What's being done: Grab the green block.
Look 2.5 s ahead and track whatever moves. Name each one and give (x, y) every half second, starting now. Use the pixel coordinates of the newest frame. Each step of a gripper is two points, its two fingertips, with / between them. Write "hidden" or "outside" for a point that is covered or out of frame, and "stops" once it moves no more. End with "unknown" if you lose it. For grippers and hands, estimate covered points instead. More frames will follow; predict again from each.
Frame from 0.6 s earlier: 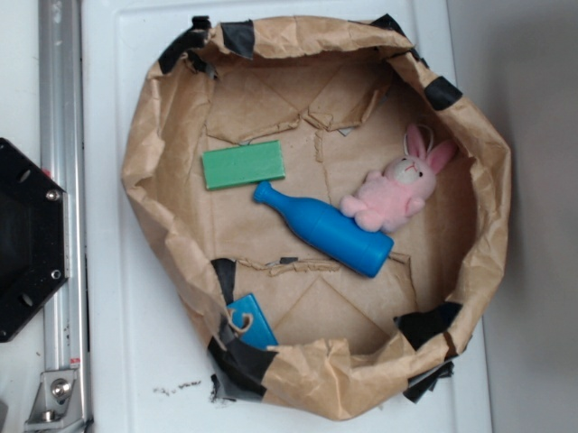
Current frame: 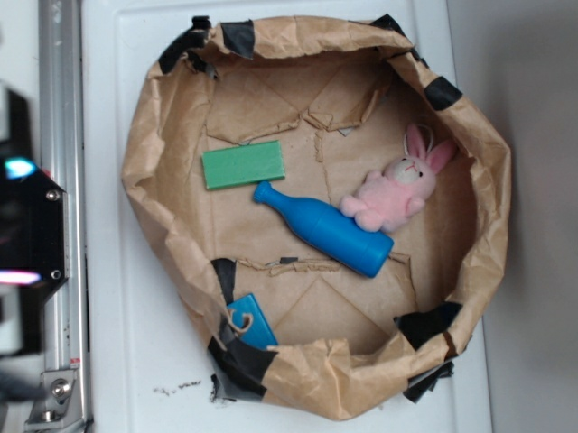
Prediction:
black robot gripper: outside (259, 215)/(247, 132) (274, 196)/(257, 126) (271, 203)/(254, 130) (271, 202)/(258, 146) (264, 195)/(255, 145)

